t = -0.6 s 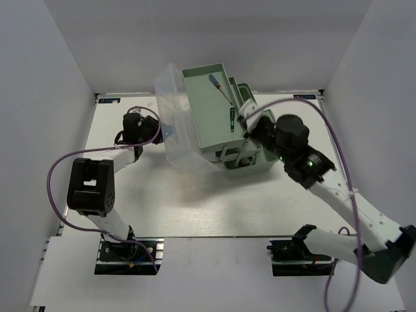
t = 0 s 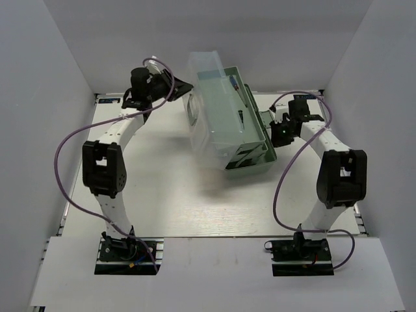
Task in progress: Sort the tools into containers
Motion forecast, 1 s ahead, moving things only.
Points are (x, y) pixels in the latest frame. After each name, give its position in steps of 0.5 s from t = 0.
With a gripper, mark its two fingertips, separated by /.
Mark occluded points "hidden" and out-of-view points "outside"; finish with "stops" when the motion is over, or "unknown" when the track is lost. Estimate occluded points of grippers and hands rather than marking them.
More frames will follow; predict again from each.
green toolbox with clear lid: (228, 118) (232, 123) (234, 125)
robot's left gripper: (191, 89)/(193, 86) (208, 94)/(210, 92) (172, 111)/(189, 110)
robot's right gripper: (270, 146)/(270, 146) (262, 145)/(263, 145) (276, 145)/(294, 141)

